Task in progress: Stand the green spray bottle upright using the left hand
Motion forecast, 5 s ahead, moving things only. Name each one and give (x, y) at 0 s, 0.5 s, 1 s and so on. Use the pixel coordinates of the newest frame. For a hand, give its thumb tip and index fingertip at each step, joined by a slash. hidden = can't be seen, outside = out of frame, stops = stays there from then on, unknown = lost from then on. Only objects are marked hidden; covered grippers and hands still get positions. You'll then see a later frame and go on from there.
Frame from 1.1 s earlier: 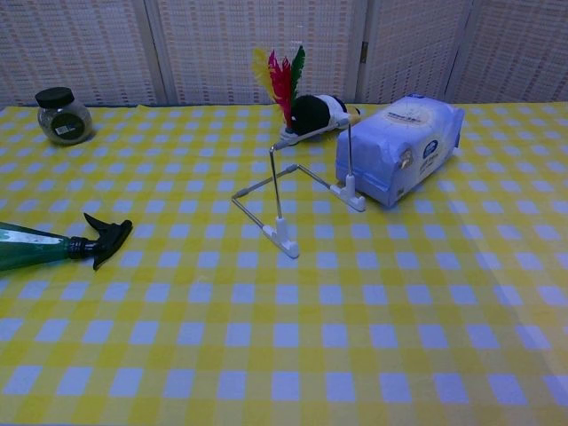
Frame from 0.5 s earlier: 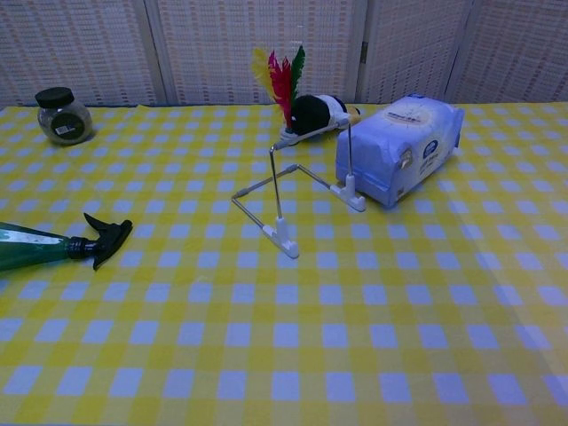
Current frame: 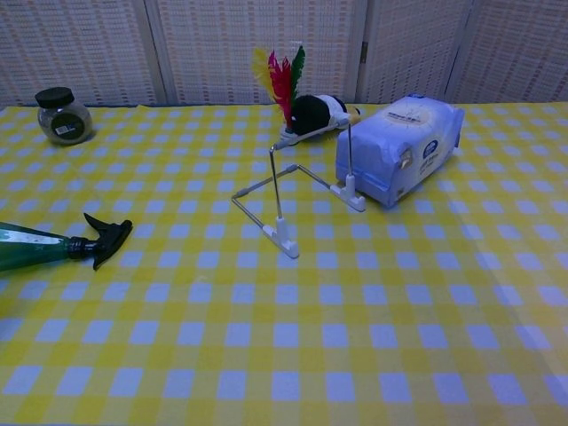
green spray bottle: (35, 246) (35, 246) (35, 246) (35, 246) (35, 246) (35, 247) (30, 235) (18, 167) (27, 113) (21, 147) (26, 154)
left robot hand: outside (25, 284)/(53, 221) (37, 275)/(62, 222) (48, 268)/(68, 225) (56, 267)/(72, 229) (60, 264)/(71, 234) (59, 243)/(63, 219) (53, 180)/(51, 149) outside outside outside

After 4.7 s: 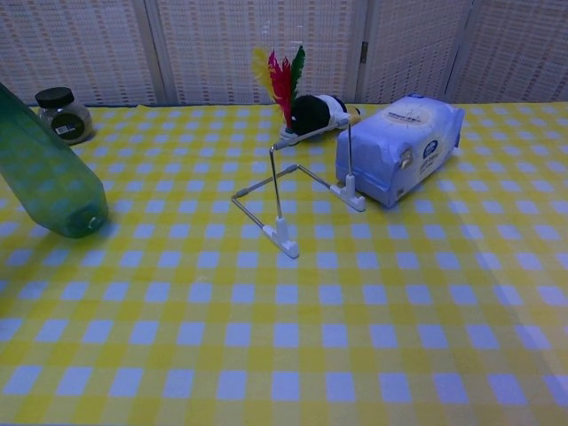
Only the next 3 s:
green spray bottle: (28, 153) (25, 154) (20, 160) stops

